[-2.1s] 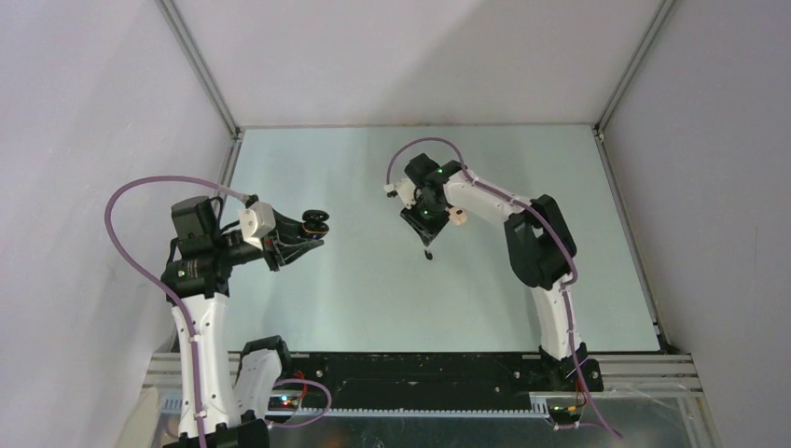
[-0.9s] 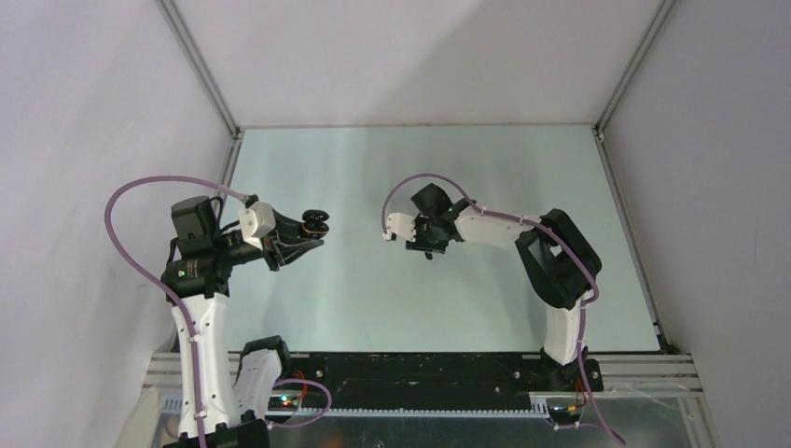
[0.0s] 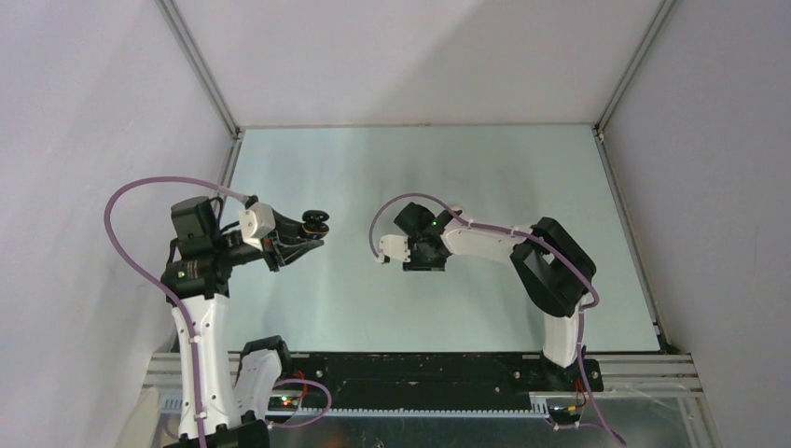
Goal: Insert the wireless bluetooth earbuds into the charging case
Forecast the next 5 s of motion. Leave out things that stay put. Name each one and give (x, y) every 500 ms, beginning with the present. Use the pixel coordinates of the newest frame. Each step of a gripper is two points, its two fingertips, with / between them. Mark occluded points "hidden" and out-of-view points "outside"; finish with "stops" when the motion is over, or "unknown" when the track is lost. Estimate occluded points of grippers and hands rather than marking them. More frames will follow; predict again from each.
black charging case: (315, 224) (315, 224) (315, 224) (315, 224) (315, 224) (315, 224) (315, 224) (316, 223) (333, 209) (368, 190) (404, 207)
robot's left gripper: (320, 230)/(323, 239) (320, 230)/(323, 239) (320, 230)/(323, 239) (320, 230)/(323, 239) (320, 230)/(323, 239) (320, 230)/(323, 239) (320, 230)/(323, 239) (320, 230)/(323, 239) (338, 222)/(340, 229) (379, 195)/(382, 201) (415, 219)/(416, 223)
robot's right gripper: (434, 268)/(433, 256) (432, 264)/(429, 252) (428, 270)/(420, 260) (425, 273)/(416, 264) (429, 269)/(419, 262) (426, 270)/(419, 265) (428, 268)/(422, 263) (424, 265)/(421, 263) (434, 211)/(434, 207) (448, 163)/(451, 158) (409, 176)/(411, 171)

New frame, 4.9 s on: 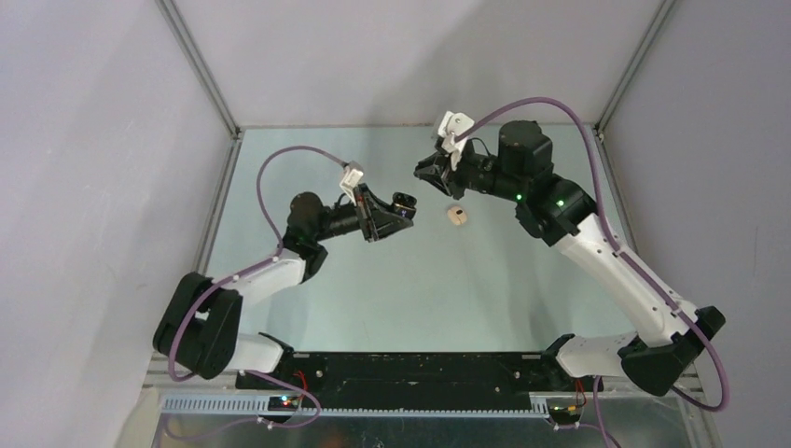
robot's right gripper: (415, 171)/(417, 166) (396, 198)/(398, 192) (401, 197)/(402, 192) (396, 200)/(398, 194) (394, 200)/(395, 195) (397, 196)/(399, 191) (401, 194)/(403, 189) (406, 193)/(408, 189) (406, 193)/(408, 189) (405, 195)/(407, 191) (398, 201)/(400, 197)

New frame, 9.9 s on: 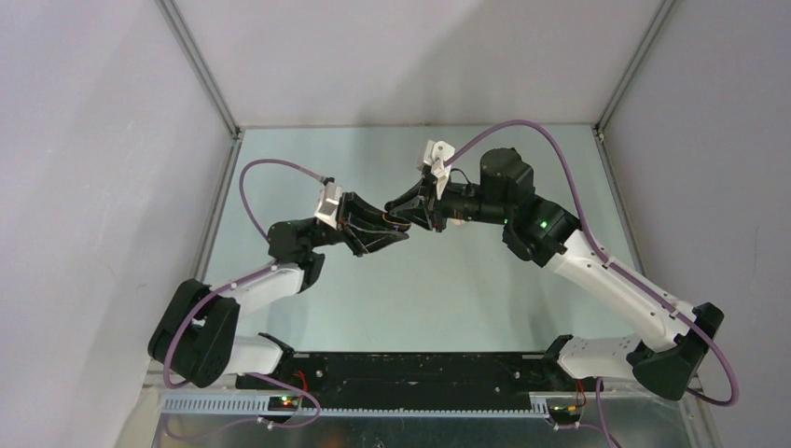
black charging case: (395, 218) (394, 218) (391, 217) (388, 215) (386, 213) stops
robot's left gripper: (408, 224)/(407, 233) (407, 225)/(406, 234) (402, 223)/(403, 232) (400, 220)/(400, 229) (398, 218)/(400, 226) (398, 217)/(400, 225) (393, 212)/(396, 219) stops

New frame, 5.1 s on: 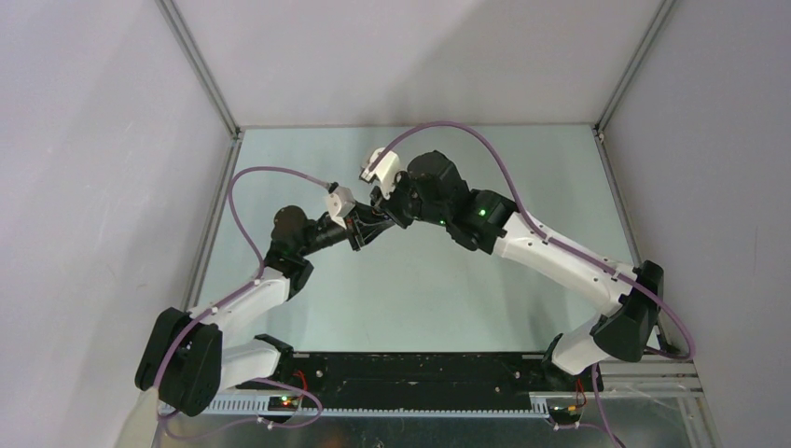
robot's right gripper: (376, 206)/(378, 202) (371, 214)/(377, 204) (369, 210)/(377, 196) (378, 206)/(386, 189) (374, 224)/(385, 189) (378, 219)/(390, 183) (380, 215)/(393, 180) stops

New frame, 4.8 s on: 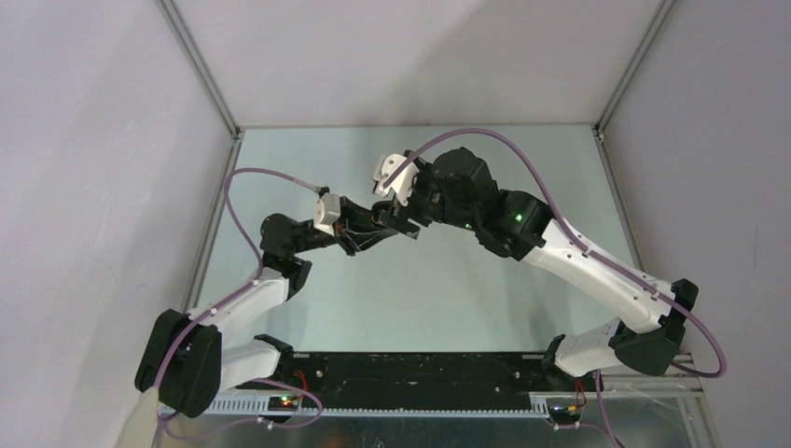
black charging case: (382, 215) (387, 221) (391, 226) (394, 230) (398, 234) (400, 239) (401, 242) (403, 224) (402, 220) (396, 217) (398, 214)
robot's left gripper: (396, 221)/(397, 229) (396, 223)/(397, 232) (400, 234)/(400, 243) (403, 237)/(403, 246) (406, 241)/(406, 250) (408, 245)/(408, 254) (409, 246)/(408, 254) (409, 221)/(411, 228) (400, 229)/(404, 233) (392, 227)/(399, 228) (383, 226)/(403, 228)
robot's right gripper: (385, 215)/(398, 179) (386, 214)/(400, 178) (400, 191)/(418, 158) (400, 204)/(415, 171) (403, 202)/(420, 169) (400, 231)/(407, 193) (423, 249)/(423, 198) (468, 205)/(495, 171) (470, 204)/(499, 174) (468, 205)/(496, 174) (481, 196)/(512, 167)

